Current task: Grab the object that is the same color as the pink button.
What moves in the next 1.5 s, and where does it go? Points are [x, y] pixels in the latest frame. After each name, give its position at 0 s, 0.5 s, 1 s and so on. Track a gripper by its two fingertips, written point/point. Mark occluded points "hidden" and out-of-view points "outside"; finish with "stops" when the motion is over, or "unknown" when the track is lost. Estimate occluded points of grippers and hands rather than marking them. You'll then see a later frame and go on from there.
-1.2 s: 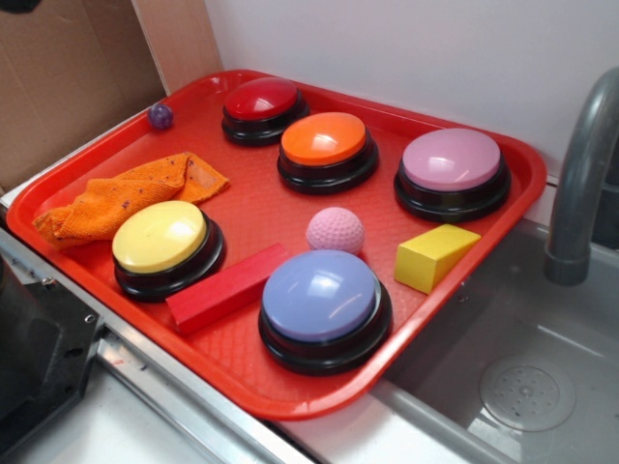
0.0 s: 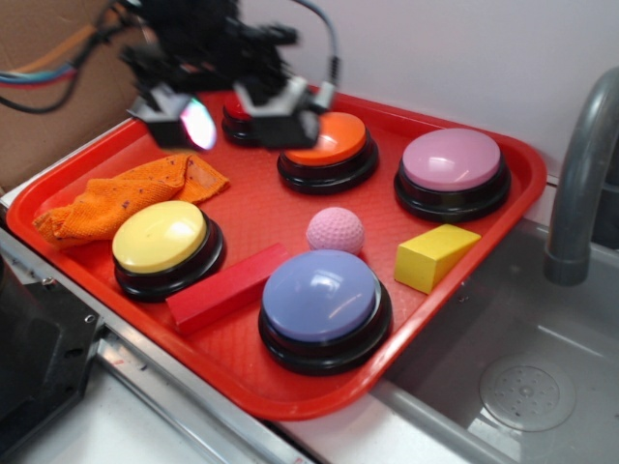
pink golf ball: [335, 233] [334, 233] [331, 233] [302, 203]
robot's right gripper: [211, 149]/[295, 145] [313, 226]/[392, 225] [324, 237]/[383, 237] [303, 214]/[353, 222]

